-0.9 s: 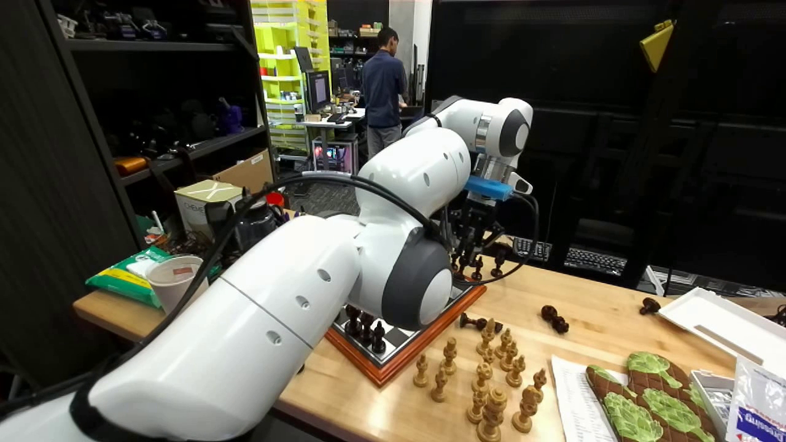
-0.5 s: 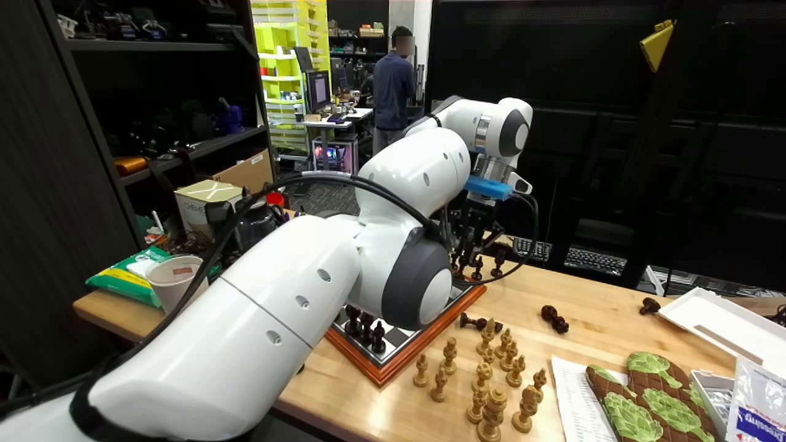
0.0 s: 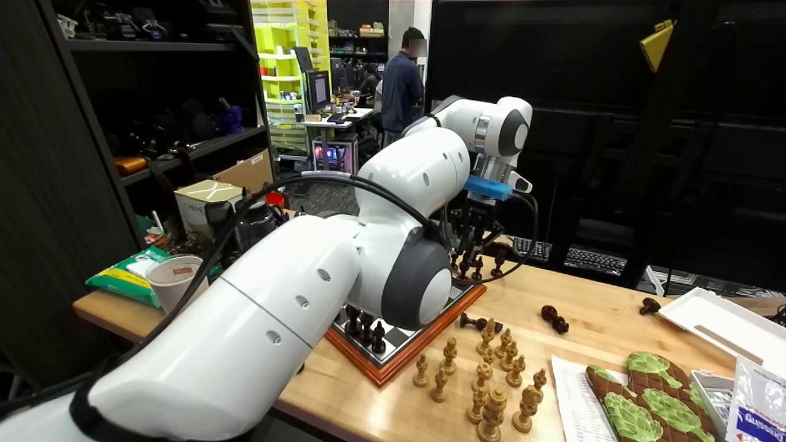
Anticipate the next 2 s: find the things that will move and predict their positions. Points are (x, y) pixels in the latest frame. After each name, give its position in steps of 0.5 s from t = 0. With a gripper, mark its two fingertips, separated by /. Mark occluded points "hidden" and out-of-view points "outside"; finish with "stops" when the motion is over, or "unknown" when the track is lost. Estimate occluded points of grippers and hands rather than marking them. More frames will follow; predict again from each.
gripper: (468, 259)/(459, 255) (468, 259)/(459, 255) (494, 227)/(468, 220) (503, 189)/(467, 182) (502, 191)/(467, 185)

